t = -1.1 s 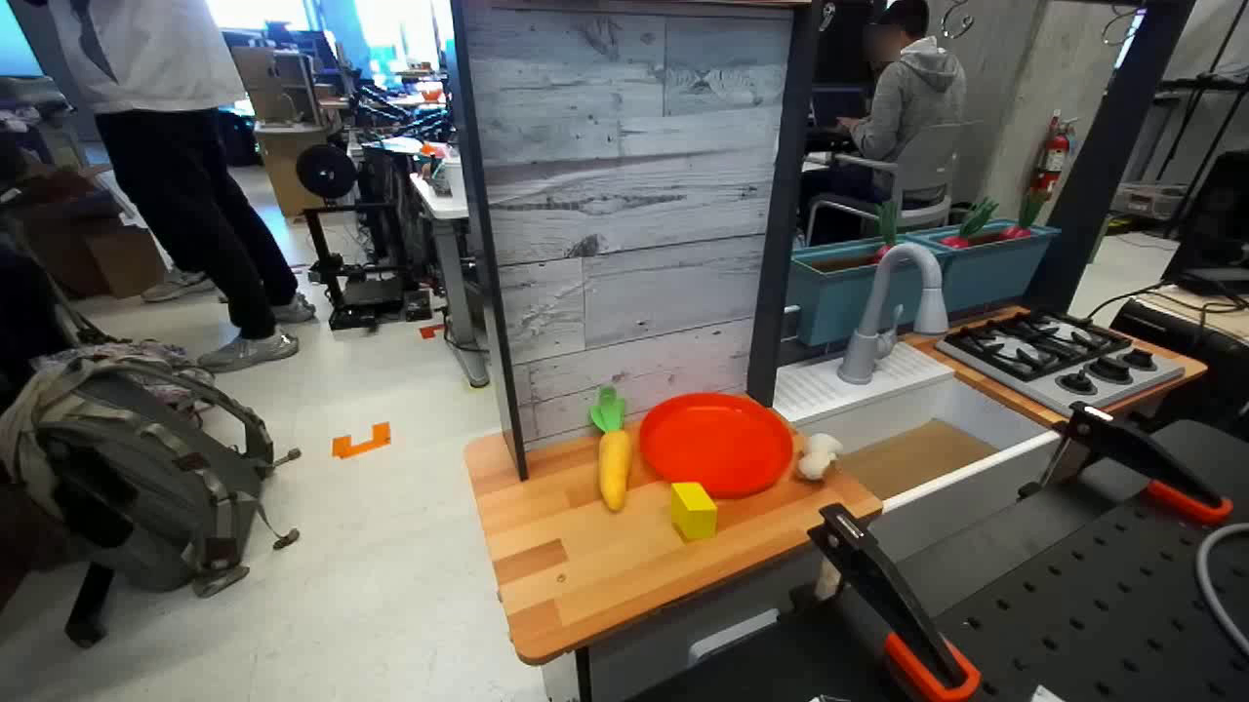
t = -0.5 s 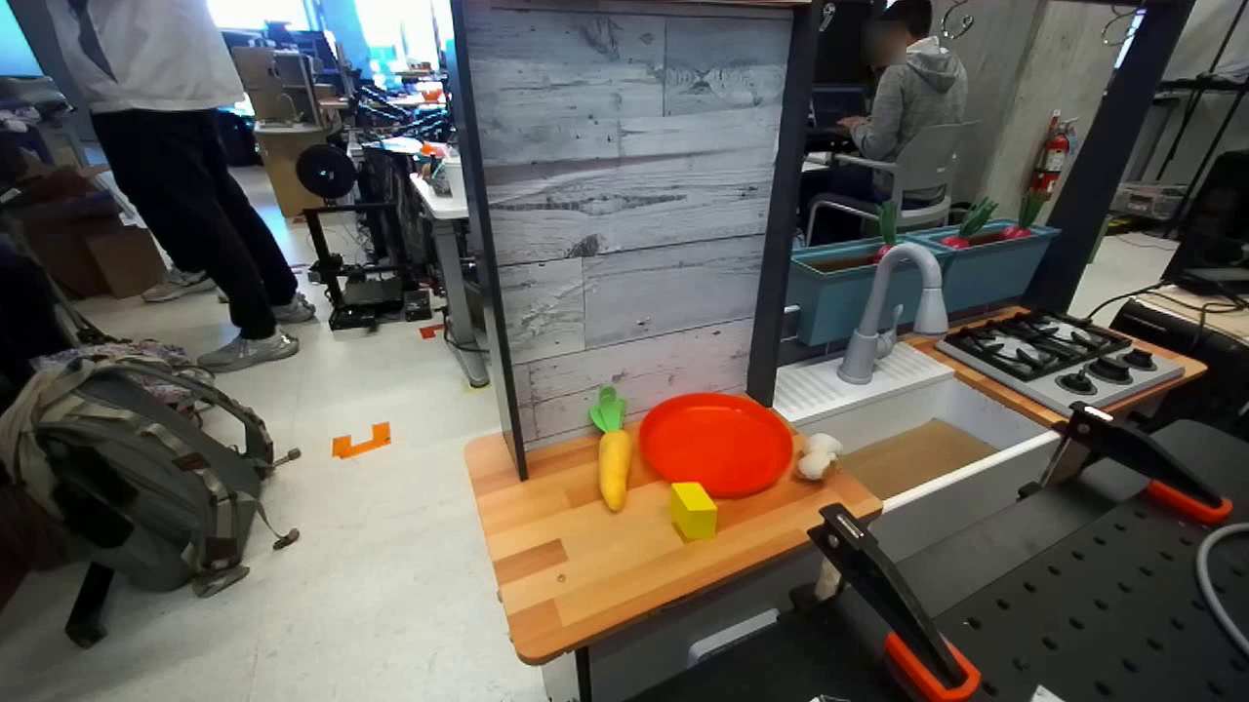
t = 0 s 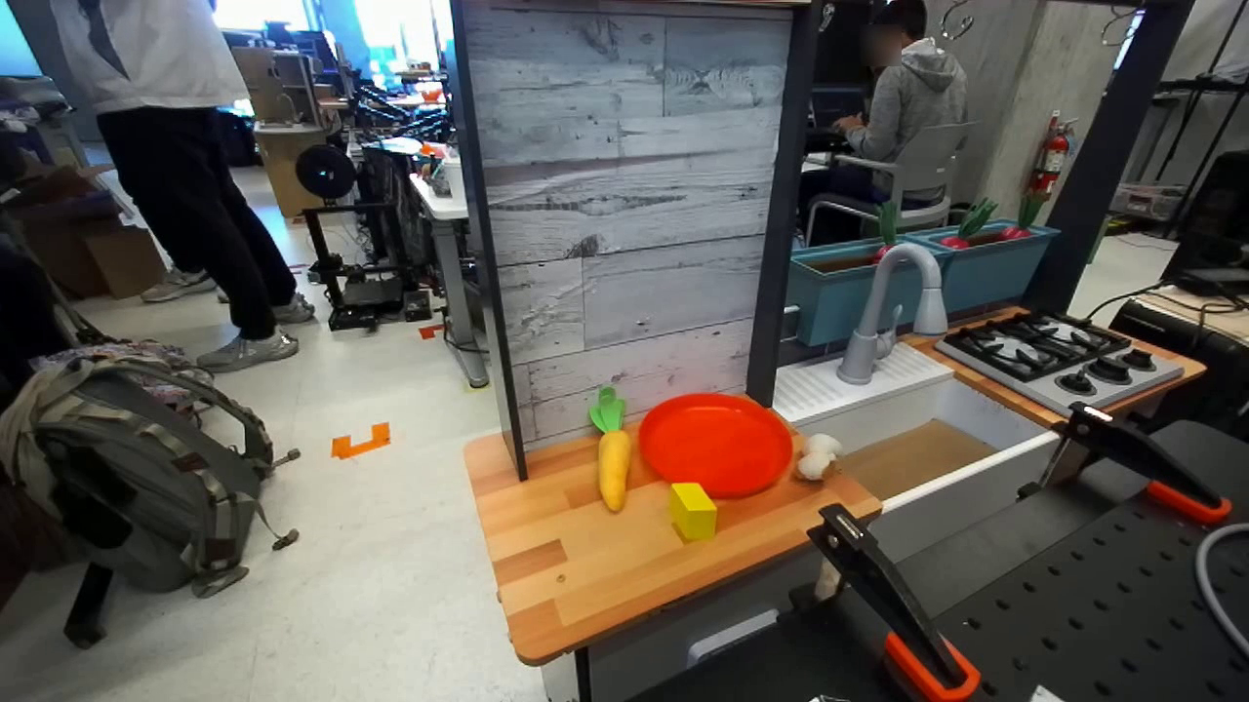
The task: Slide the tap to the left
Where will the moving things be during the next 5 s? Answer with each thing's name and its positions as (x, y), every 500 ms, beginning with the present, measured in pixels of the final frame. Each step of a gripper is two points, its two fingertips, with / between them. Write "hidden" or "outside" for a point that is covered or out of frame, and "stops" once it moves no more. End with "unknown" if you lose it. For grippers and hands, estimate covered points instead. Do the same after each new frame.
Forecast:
grey toy tap: (892, 310) (892, 310) (892, 310) (892, 310) (892, 310) (892, 310) (892, 310) (891, 311) (883, 312) (866, 312) (865, 310)
gripper: outside (1172, 61)/(1056, 23) (1180, 103)/(1081, 80) (1108, 180)/(1019, 171) (1030, 228)/(951, 223) (982, 257)/(908, 254) (965, 284)/(893, 282) (942, 296)/(905, 295) (929, 299)/(907, 299) (858, 289)/(837, 283) (800, 247)/(782, 235)

